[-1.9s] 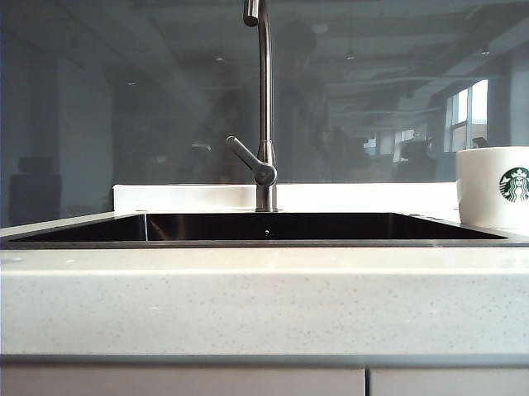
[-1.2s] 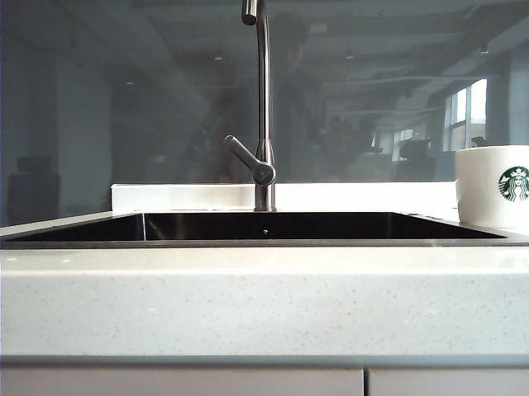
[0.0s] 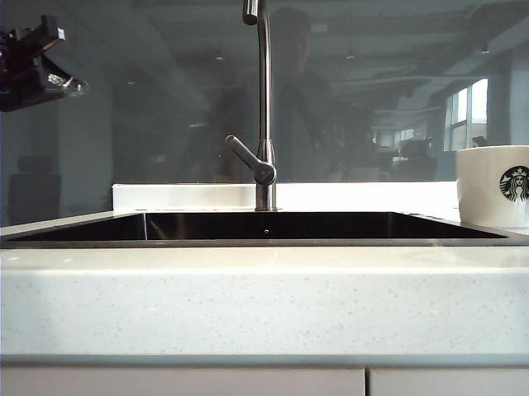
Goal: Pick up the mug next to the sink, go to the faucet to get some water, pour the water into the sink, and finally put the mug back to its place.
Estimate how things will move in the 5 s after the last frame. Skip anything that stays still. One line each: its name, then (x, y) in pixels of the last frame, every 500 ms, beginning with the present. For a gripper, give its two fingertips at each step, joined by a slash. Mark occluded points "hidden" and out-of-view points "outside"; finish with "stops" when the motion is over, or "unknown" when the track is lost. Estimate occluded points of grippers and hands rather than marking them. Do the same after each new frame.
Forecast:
white Starbucks mug: (498, 186) (498, 186) (490, 173) (413, 123) (286, 71) (255, 62) (255, 38) (254, 37) (254, 38) (254, 40) (254, 42)
robot's left gripper: (86, 88)/(89, 87) (99, 109)/(102, 108) (112, 133)/(115, 132) (178, 162)/(188, 156) (209, 160)/(217, 154) (234, 147)/(242, 141) (238, 138)/(249, 130) (247, 138)/(254, 129) (245, 137)/(254, 132) (241, 149)/(253, 145) (241, 150)/(252, 145)
robot's right gripper: outside outside outside (444, 117)/(447, 118) (316, 94)/(319, 95) (287, 69)/(290, 70) (288, 52)/(291, 53) (288, 51)/(291, 52) (288, 51)/(291, 52) (288, 53)/(291, 55) (288, 56)/(291, 57)

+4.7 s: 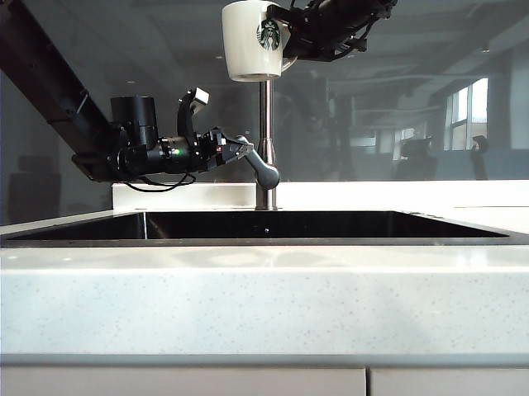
white Starbucks mug: (254, 40) (254, 44) (257, 50) (286, 67) (341, 99) (344, 90) (349, 67) (333, 55) (382, 62) (489, 133) (496, 163)
robot's left gripper: (241, 149)/(253, 145) (236, 148)/(250, 145) (219, 141)/(233, 139) (211, 138)/(211, 138) (209, 136)/(209, 135) (209, 136)/(209, 135) (209, 136)/(209, 135) (209, 136)/(209, 135) (207, 123)/(207, 121) (208, 117)/(208, 115) (210, 116)/(210, 115)
robot's right gripper: (288, 54)/(291, 55) (288, 57)/(291, 58) (289, 61)/(292, 62) (316, 76)/(319, 76) (354, 76)/(356, 74) (329, 51)/(329, 48) (326, 33)/(325, 29) (323, 24)/(322, 21) (400, 53)/(404, 52) outside outside

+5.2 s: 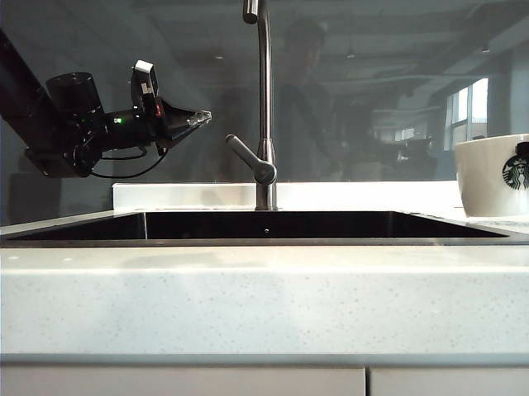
white Starbucks mug: (498, 176) (496, 183) (492, 184) (498, 186) (505, 185) (493, 183) (482, 180) (489, 184) stops
robot's left gripper: (210, 116)/(210, 114) (211, 116)/(211, 114) (211, 116)/(211, 115) (211, 116)/(211, 115) (210, 118)/(210, 116) (210, 118)/(210, 116) (210, 118)/(210, 116) (210, 118)/(210, 116) (208, 118)/(207, 116) (199, 113)/(199, 111) outside

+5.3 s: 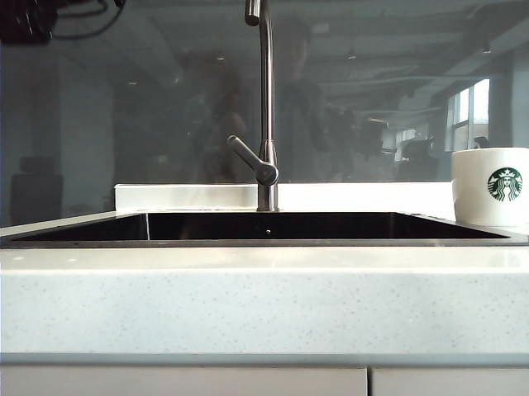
robot's left gripper: outside outside outside outside/(2, 72) outside outside outside outside outside stops
robot's right gripper: outside outside (503, 74)/(504, 74) (505, 75)/(505, 75) (505, 75)/(505, 75) (504, 75)/(505, 76) (504, 75)/(505, 76) (504, 75)/(505, 76) (504, 75)/(505, 76) (504, 75)/(505, 76) (507, 66)/(508, 67)

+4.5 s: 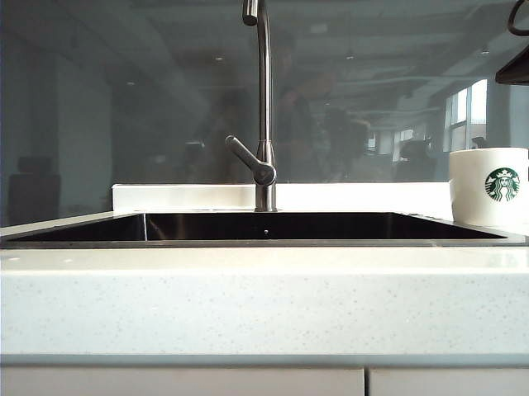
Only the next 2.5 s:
robot's right gripper: (504, 75)/(505, 76) (508, 60)/(509, 61) outside outside outside outside

